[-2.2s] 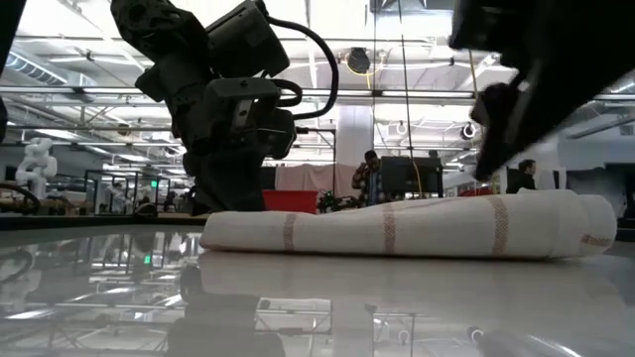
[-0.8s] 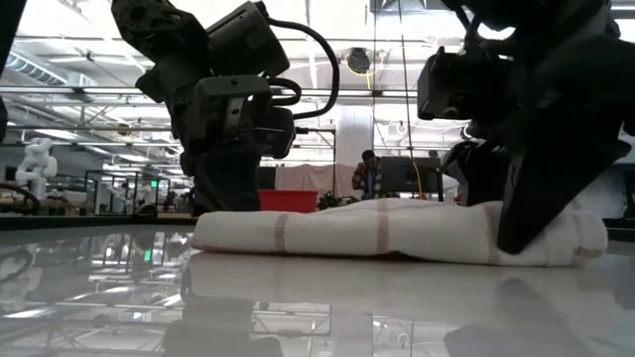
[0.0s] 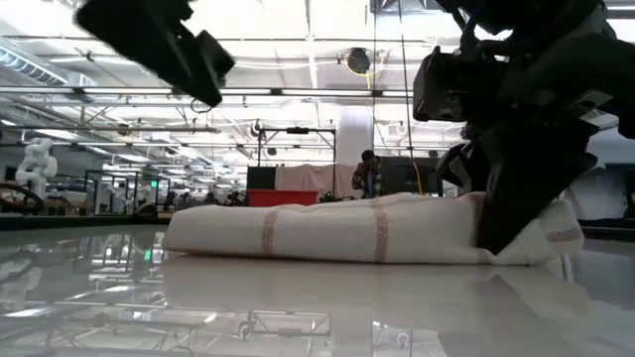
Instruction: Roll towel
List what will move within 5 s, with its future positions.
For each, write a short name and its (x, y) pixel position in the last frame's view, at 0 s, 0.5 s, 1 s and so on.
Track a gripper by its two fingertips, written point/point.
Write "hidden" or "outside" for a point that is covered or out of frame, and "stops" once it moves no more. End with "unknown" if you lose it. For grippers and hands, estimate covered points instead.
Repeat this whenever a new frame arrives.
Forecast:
white towel with red stripes: (383, 230) (369, 229) (363, 228) (360, 221) (362, 204) (358, 198) (349, 200) (346, 196) (344, 199) (341, 203) (338, 209)
robot's left gripper: (222, 106)/(195, 88) (272, 187)/(240, 171) (260, 234)/(233, 242) (205, 268)/(199, 268) (202, 206)/(198, 200) (203, 177)/(202, 171) (206, 177)/(205, 171) (229, 165)/(229, 159) (237, 168)/(237, 163) (235, 195)/(236, 187) (236, 212)/(243, 178)
robot's right gripper: (501, 275)/(486, 274) (479, 271)/(474, 270) (474, 269)/(469, 268) (476, 259)/(470, 260) (512, 174)/(502, 187) (467, 181)/(454, 206) (440, 132)/(429, 175) (492, 105)/(459, 155) (432, 203)/(413, 207) (410, 204)/(406, 206) (419, 234)/(419, 234)

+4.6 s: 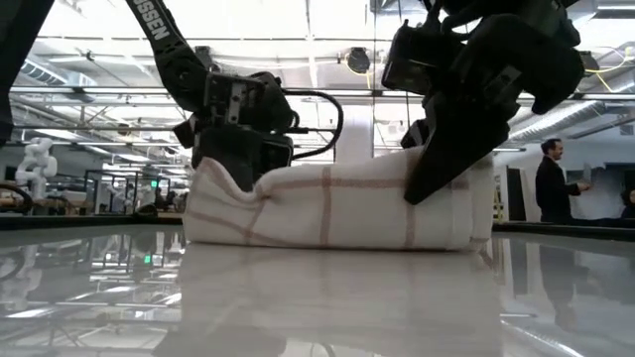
white towel with red stripes: (340, 204) (337, 210) (321, 211) (309, 207) (303, 209) (305, 207) (314, 202) (314, 207) (309, 209) (308, 208) (309, 213)
robot's left gripper: (240, 208)/(242, 195) (231, 204)/(238, 169) (245, 126)/(238, 94) (227, 165)/(217, 128) (237, 176)/(219, 146) (224, 204)/(200, 204) (206, 208)/(205, 206) (191, 226)/(191, 223) (183, 198)/(183, 195) (208, 199)/(209, 196) (208, 220)/(209, 217)
robot's right gripper: (409, 201)/(406, 203) (418, 234)/(418, 234) (402, 222)/(402, 222) (393, 209)/(393, 210) (379, 214)/(379, 215) (383, 200)/(383, 201) (396, 198)/(395, 199) (400, 186)/(394, 213) (412, 127)/(394, 146) (413, 169)/(396, 177) (393, 185)/(381, 188)

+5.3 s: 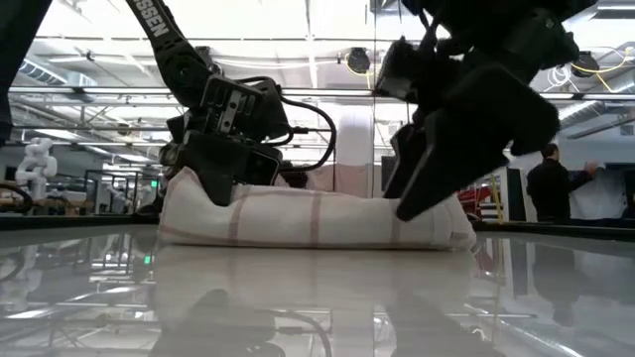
robot's left gripper: (211, 227)/(212, 224) (213, 229)/(214, 226) (210, 237)/(220, 221) (213, 187)/(233, 145) (199, 147)/(197, 109) (218, 173)/(190, 159) (231, 212)/(197, 216) (220, 243)/(201, 246) (195, 231)/(192, 226) (189, 232)/(184, 224) (170, 225)/(168, 214)
robot's right gripper: (398, 216)/(382, 212) (395, 242)/(382, 240) (396, 253)/(383, 253) (396, 254)/(385, 255) (397, 256)/(385, 256) (397, 256)/(386, 256) (397, 256)/(386, 256) (397, 257)/(386, 256) (399, 242)/(392, 250) (407, 208)/(404, 217) (405, 178)/(399, 214)

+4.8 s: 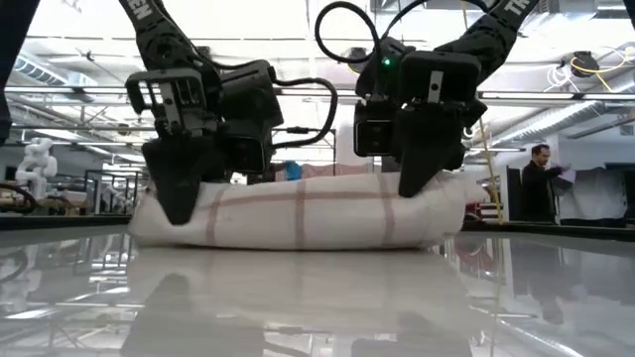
robot's left gripper: (179, 237)/(175, 228) (181, 215)/(180, 204) (204, 201)/(204, 191) (203, 210)/(204, 200) (204, 218)/(205, 208) (204, 219)/(205, 210) (207, 220)/(208, 211) (211, 247)/(215, 225) (194, 177)/(192, 135) (227, 129)/(215, 100) (233, 177)/(211, 155)
robot's right gripper: (404, 195)/(402, 219) (410, 147)/(399, 177) (421, 162)/(407, 169) (410, 210)/(390, 208) (409, 231)/(389, 226) (417, 232)/(394, 229) (415, 248)/(396, 238) (412, 241)/(403, 242) (421, 239)/(411, 242) (427, 227)/(417, 235) (431, 206)/(423, 219)

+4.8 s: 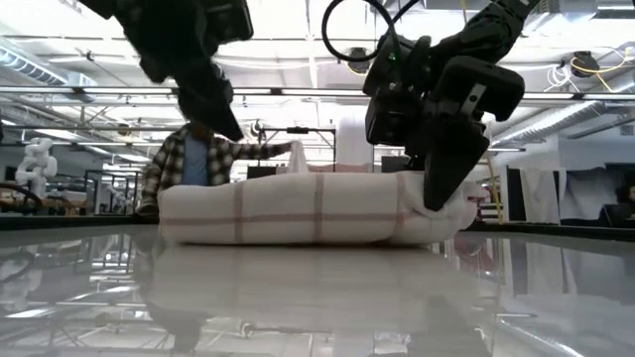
white towel with red stripes: (314, 209) (314, 213) (313, 214) (306, 214) (302, 215) (294, 216) (293, 217) (297, 215) (300, 210) (311, 216) (315, 211)
robot's left gripper: (240, 138)/(224, 103) (235, 215)/(218, 208) (205, 227)/(199, 223) (205, 230)/(199, 225) (199, 227)/(195, 224) (192, 224)/(189, 220) (192, 224)/(190, 219) (197, 197)/(186, 174) (211, 144)/(199, 121) (214, 179)/(203, 167) (235, 172)/(223, 159)
robot's right gripper: (428, 211)/(420, 223) (433, 218)/(425, 232) (431, 218)/(424, 232) (428, 198)/(418, 225) (432, 167)/(415, 179) (432, 204)/(406, 204) (414, 232)/(392, 227) (407, 228)/(402, 230) (407, 196)/(404, 202) (411, 216)/(410, 224) (413, 198)/(412, 207)

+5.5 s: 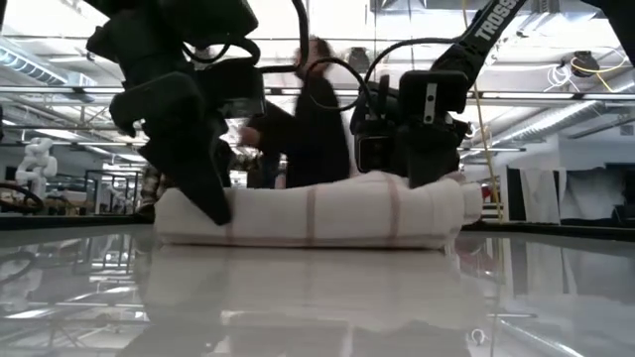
robot's left gripper: (233, 225)/(221, 223) (231, 218)/(230, 216) (236, 204)/(235, 195) (235, 222)/(235, 213) (233, 224)/(233, 215) (232, 224)/(232, 215) (246, 209)/(248, 195) (248, 152)/(247, 130) (273, 188)/(272, 186) (244, 217)/(244, 216) (253, 202)/(253, 201)
robot's right gripper: (414, 193)/(413, 203) (420, 171)/(414, 206) (428, 147)/(406, 167) (409, 197)/(400, 208) (406, 183)/(402, 193) (399, 197)/(399, 198) (394, 228)/(394, 228) (393, 230)/(393, 230) (391, 229)/(391, 229) (393, 230)/(393, 230) (354, 145)/(354, 145)

